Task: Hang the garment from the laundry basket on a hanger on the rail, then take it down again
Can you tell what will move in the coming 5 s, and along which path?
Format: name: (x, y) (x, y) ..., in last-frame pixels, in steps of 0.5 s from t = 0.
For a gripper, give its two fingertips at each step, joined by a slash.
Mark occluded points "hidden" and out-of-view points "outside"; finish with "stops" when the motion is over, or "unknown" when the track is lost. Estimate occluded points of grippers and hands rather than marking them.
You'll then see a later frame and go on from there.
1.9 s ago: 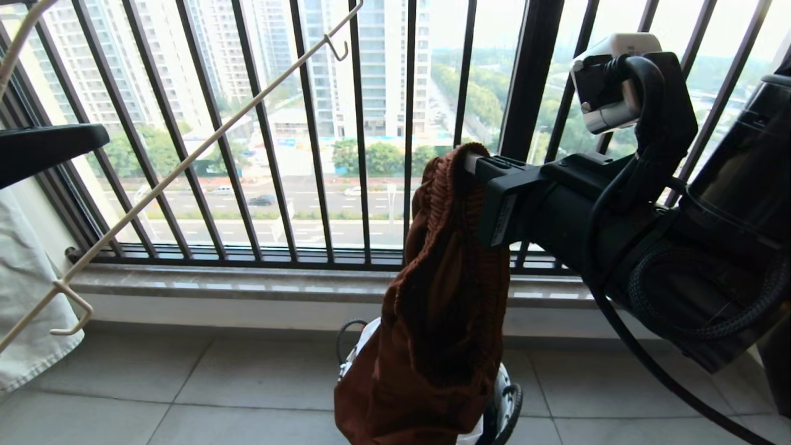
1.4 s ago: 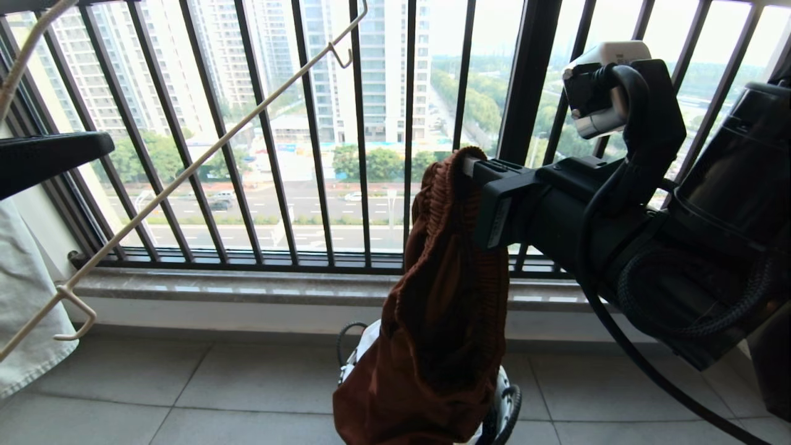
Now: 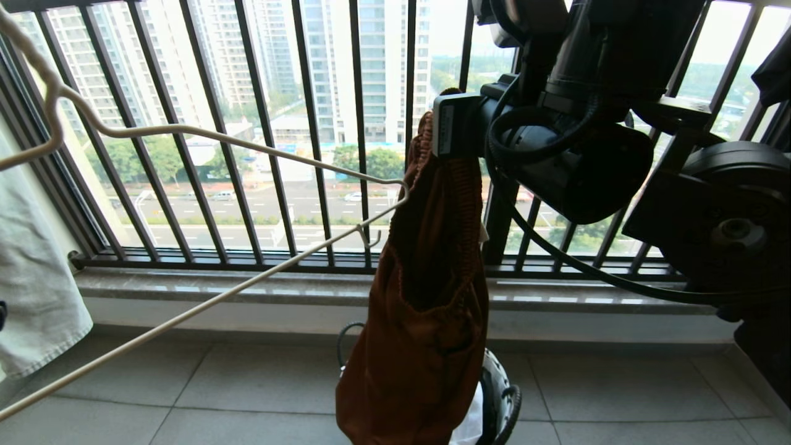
brown drawstring shorts: (418, 303) (416, 306) (414, 309) (409, 309) (396, 303) (378, 293) (352, 275) (351, 262) (348, 255) (344, 248) (343, 243)
cream wire hanger: (130, 210) (163, 227) (193, 240) (210, 235) (242, 229) (282, 221) (299, 192) (309, 176) (308, 166) (305, 156) (307, 155)
robot's left gripper: outside (128, 279)/(129, 282) (152, 275)/(155, 278) (162, 262)/(166, 265) (214, 240)/(218, 242) (262, 240)/(267, 242) (268, 204)/(273, 205) (276, 178)/(281, 177) (283, 182)/(288, 181) (283, 175)/(288, 174) (285, 161)/(290, 160)
robot's right gripper: (454, 102)/(456, 101) (447, 110)/(449, 110) (439, 115)/(441, 115) (432, 116)/(435, 116) (401, 118)/(403, 117) (348, 104)/(351, 102) (297, 104)/(300, 102) (308, 117)/(311, 115) (290, 139)/(294, 138) (298, 114)/(301, 113) (309, 97)/(313, 96)

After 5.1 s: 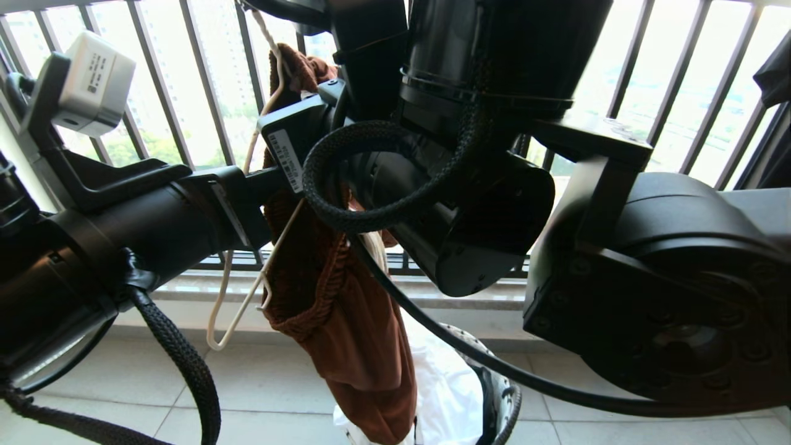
brown drawstring shorts: (342, 241) (345, 230) (347, 219) (349, 209) (349, 206) (348, 201) (347, 197) (344, 194) (340, 189) (356, 186) (371, 191)
cream wire hanger: (308, 155) (311, 148) (314, 141) (316, 135) (316, 131) (315, 127) (313, 125) (307, 120) (300, 117) (309, 118) (315, 127)
robot's left gripper: (285, 165)/(291, 164) (295, 154)/(300, 153) (303, 151)/(307, 151) (306, 154)/(311, 154) (304, 148)/(308, 147) (303, 146)/(308, 146) (301, 144)/(306, 144) (298, 134)/(302, 133) (293, 132)/(296, 130) (302, 153)/(304, 153) (300, 154)/(301, 154)
robot's right gripper: (313, 95)/(316, 93) (318, 93)/(321, 92) (321, 95)/(325, 94) (323, 98)/(326, 96) (312, 100)/(341, 89) (294, 102)/(375, 73) (328, 114)/(430, 74) (425, 70)/(496, 48) (521, 42)/(523, 41) (537, 39)/(539, 38) outside

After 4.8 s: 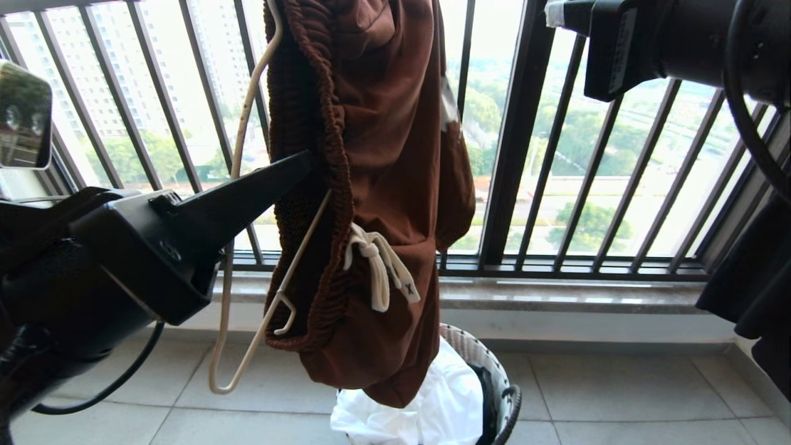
brown drawstring shorts: (368, 185) (374, 200) (386, 233) (389, 250) (396, 294) (412, 324) (414, 335) (416, 346) (418, 354) (415, 347) (419, 348)
cream wire hanger: (315, 120) (314, 137) (309, 177) (311, 205) (315, 261) (324, 297) (326, 308) (329, 320) (333, 329) (330, 320) (332, 320)
robot's left gripper: (302, 154)/(304, 153) (297, 175)/(298, 175) (284, 218)/(282, 220) (280, 249)/(277, 252) (272, 317)/(267, 324) (278, 372)/(274, 381) (278, 391)/(274, 401) (276, 403)/(271, 414) (284, 417)/(280, 428) (277, 411)/(272, 423) (273, 408)/(268, 419)
robot's right gripper: (555, 13)/(557, 12) outside outside outside (501, 78)/(512, 10) (498, 174)/(501, 68) (447, 225)/(452, 100) (409, 269)/(415, 134) (400, 295)/(405, 161) (399, 317)/(400, 182) (391, 328)/(392, 187)

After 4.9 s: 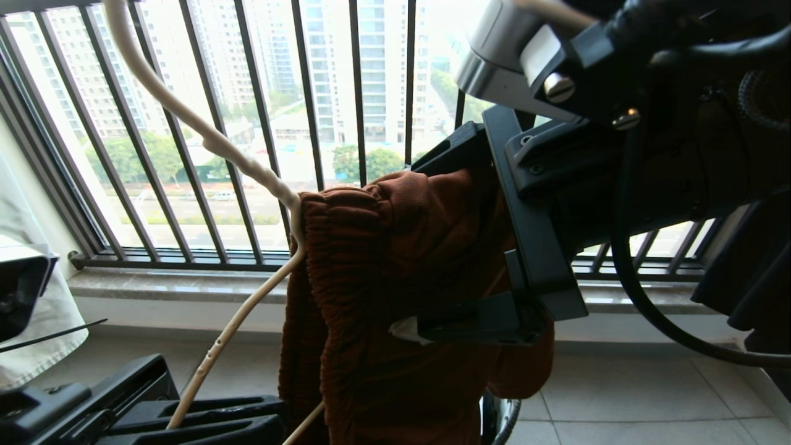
brown drawstring shorts: (413, 345) (437, 355) (461, 365) (458, 365) (453, 365) (451, 364) (457, 361) (462, 353) (466, 345) (470, 334) (467, 284)
cream wire hanger: (329, 319) (339, 323) (350, 326) (351, 329) (342, 333) (335, 333) (331, 315) (342, 293) (352, 271) (366, 244) (395, 176)
robot's left gripper: (275, 409)/(270, 420) (268, 408)/(263, 421) (269, 406)/(263, 421) (287, 407)/(283, 418) (270, 398)/(265, 414) (267, 342)/outside (215, 280)/(90, 432) (136, 200)/outside (25, 118)/outside outside (83, 234)/(82, 233)
robot's right gripper: (392, 326)/(394, 186) (387, 286)/(388, 211) (391, 254)/(391, 237) (392, 252)/(392, 235) (391, 249)/(391, 232) (391, 251)/(391, 235) (393, 250)/(393, 240) (399, 252)/(399, 243) (406, 251)/(407, 242) (419, 214)/(420, 206) (436, 157)/(437, 151)

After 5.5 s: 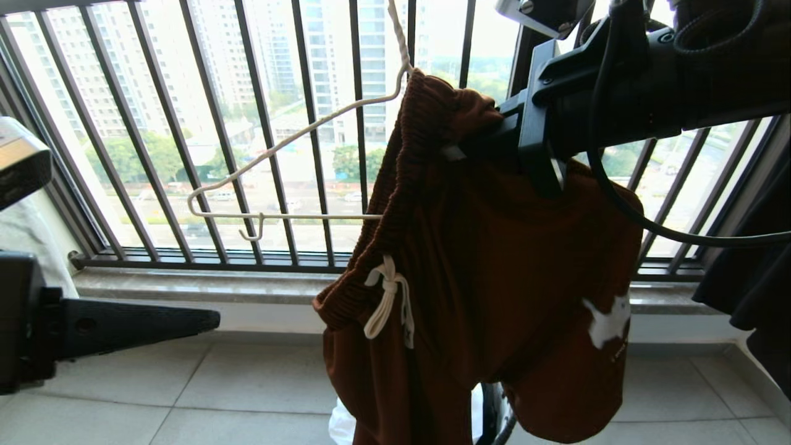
brown drawstring shorts: (476, 272) (477, 267) (479, 262) (481, 258) (483, 257) (490, 256) (488, 260) (474, 269) (463, 282) (455, 296) (440, 304)
cream wire hanger: (410, 161) (412, 154) (413, 143) (417, 138) (418, 134) (420, 131) (423, 136) (432, 151) (444, 169) (445, 187) (428, 196)
robot's left gripper: (210, 313)/(215, 311) (244, 298)/(277, 274) (269, 300)/(316, 269) (279, 300)/(332, 267) (289, 302)/(344, 271) (300, 302)/(354, 272) (308, 296)/(332, 283) (277, 273)/(279, 271) (255, 255)/(257, 253) (241, 234)/(244, 232) (240, 207)/(243, 206)
robot's right gripper: (449, 143)/(451, 138) (452, 137)/(454, 132) (456, 128)/(458, 123) (459, 125)/(461, 119) (461, 123)/(462, 117) (464, 120)/(465, 114) (464, 120)/(466, 114) (471, 133)/(472, 128) (478, 150)/(480, 145) (481, 172)/(482, 167) (461, 186)/(463, 181)

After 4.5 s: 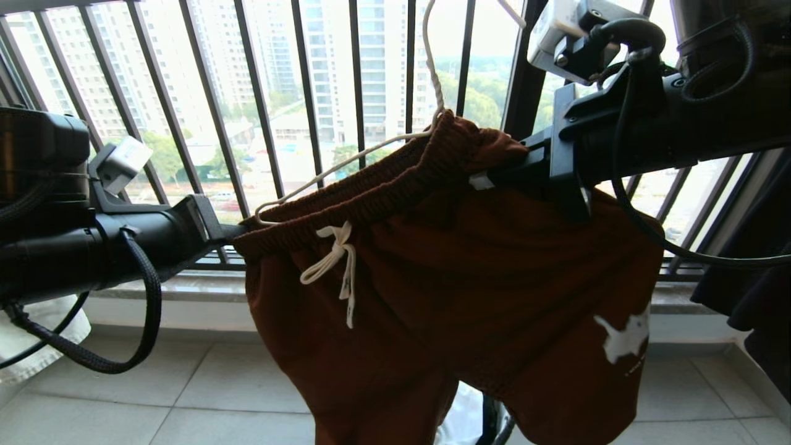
brown drawstring shorts: (455, 297) (439, 304) (427, 304) (416, 286) (392, 260) (376, 243) (378, 240) (379, 244) (392, 246) stops
cream wire hanger: (445, 188) (427, 196) (416, 199) (409, 185) (395, 163) (387, 151) (388, 151) (388, 152) (392, 155) (392, 153) (393, 146)
robot's left gripper: (241, 231)/(243, 230) (241, 205)/(243, 204) (276, 172)/(278, 171) (303, 136)/(306, 134) (302, 96)/(305, 94) (327, 69)/(330, 67) (353, 71)/(356, 69) (347, 77)/(358, 70) (324, 92)/(374, 61) (267, 37)/outside (260, 13)/outside
robot's right gripper: (480, 173)/(481, 168) (460, 187)/(461, 182) (446, 197)/(447, 193) (438, 188)/(440, 184) (423, 166)/(425, 162) (416, 158)/(419, 156) (417, 160)/(419, 157) (417, 159)/(420, 157) (418, 156)/(421, 153) (419, 158)/(421, 156) (416, 151)/(419, 149)

